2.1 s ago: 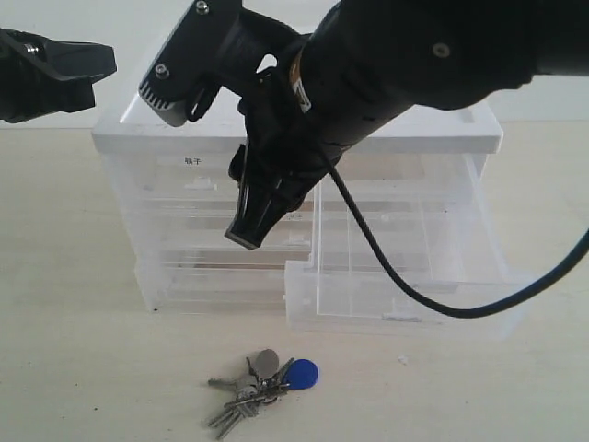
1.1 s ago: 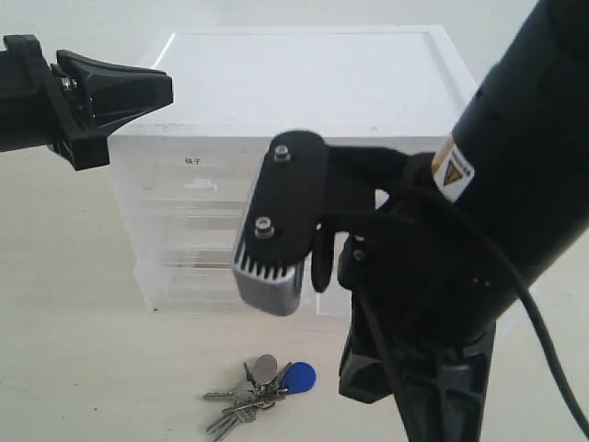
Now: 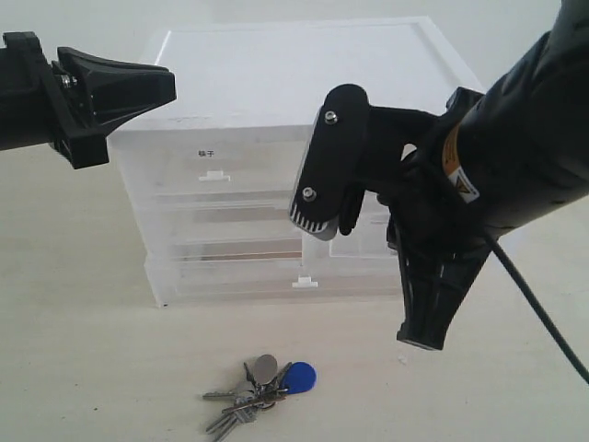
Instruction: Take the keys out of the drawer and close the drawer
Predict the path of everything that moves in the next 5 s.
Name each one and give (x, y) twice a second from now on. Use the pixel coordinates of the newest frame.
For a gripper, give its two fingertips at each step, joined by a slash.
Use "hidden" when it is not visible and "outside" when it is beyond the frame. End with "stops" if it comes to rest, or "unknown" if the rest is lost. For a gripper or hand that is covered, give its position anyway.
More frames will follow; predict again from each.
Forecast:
small clear plastic drawer: (414, 206) (437, 192) (437, 192) (437, 192) (438, 190) (437, 165) (432, 172) (431, 182) (428, 183) (395, 196) (438, 205)
translucent white drawer cabinet: (306, 158) (313, 149) (313, 149) (313, 149) (313, 149) (316, 138) (313, 138) (310, 141) (308, 141) (287, 142) (329, 149)
robot's left gripper: (177, 85)/(179, 87) (177, 85)/(179, 87) (174, 83)/(176, 85) (174, 84)/(176, 86) (174, 85)/(176, 86) (174, 85)/(177, 87) (174, 83)/(176, 85) (113, 72)/(116, 73) (140, 87)/(143, 87) (129, 96)/(132, 95) (130, 74)/(132, 74)
robot's right gripper: (400, 241)/(400, 240) (406, 167)/(406, 167) (433, 109)/(454, 77) (436, 225)/(440, 174) (427, 202)/(432, 162) (436, 135)/(439, 123) (380, 122)/(380, 122) (553, 7)/(554, 7) (516, 77)/(516, 77) (448, 105)/(448, 105) (528, 39)/(528, 39)

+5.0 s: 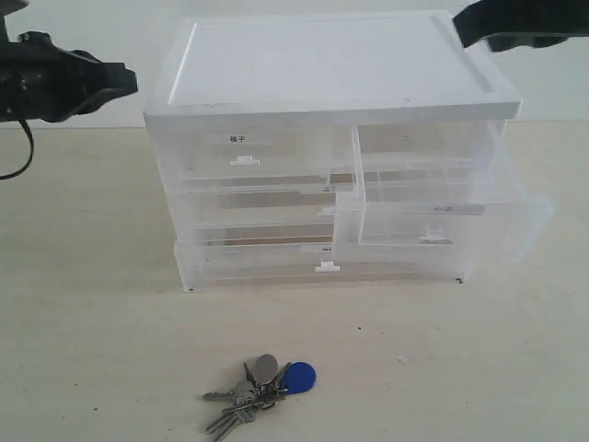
small clear plastic drawer: (438, 204) (433, 207) (387, 215) (386, 216) (357, 230) (360, 235) (374, 234) (378, 218) (375, 193) (366, 170) (358, 155)
translucent white drawer cabinet: (329, 149) (325, 149) (295, 151) (294, 152) (274, 158) (269, 163) (276, 164) stops
robot's left gripper: (138, 80)/(140, 80) (114, 86)/(117, 86) (131, 108)/(133, 108) (132, 131)/(134, 131) (111, 148)/(113, 148) (98, 154)/(100, 154) (80, 103)/(83, 104) (74, 64)/(77, 65) stops
robot's right gripper: (501, 44)/(501, 44) (500, 116)/(500, 116) (473, 119)/(473, 119) (470, 123)/(471, 123) (446, 143)/(446, 143) (454, 138)/(454, 138) (419, 232)/(421, 222) (434, 294)/(434, 293) (406, 224)/(406, 224) (376, 178)/(376, 177) (356, 162)/(356, 161)

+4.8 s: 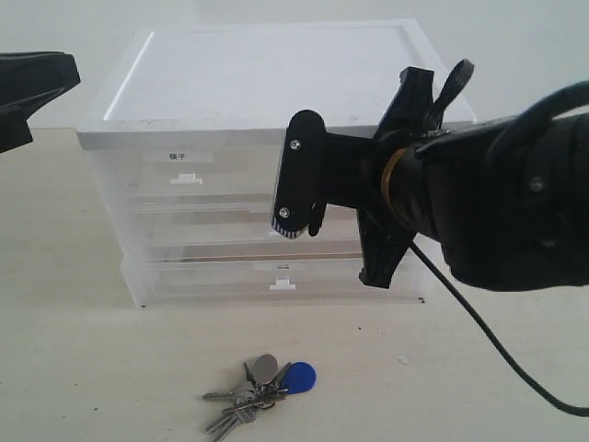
robot's left gripper: (74, 65)/(77, 66) (71, 69)/(74, 70) (71, 69)/(74, 70) (77, 59)/(80, 60) outside stops
robot's right gripper: (366, 178)/(366, 177) (346, 150)/(346, 150) (348, 19)/(349, 18) outside outside outside outside outside outside outside outside

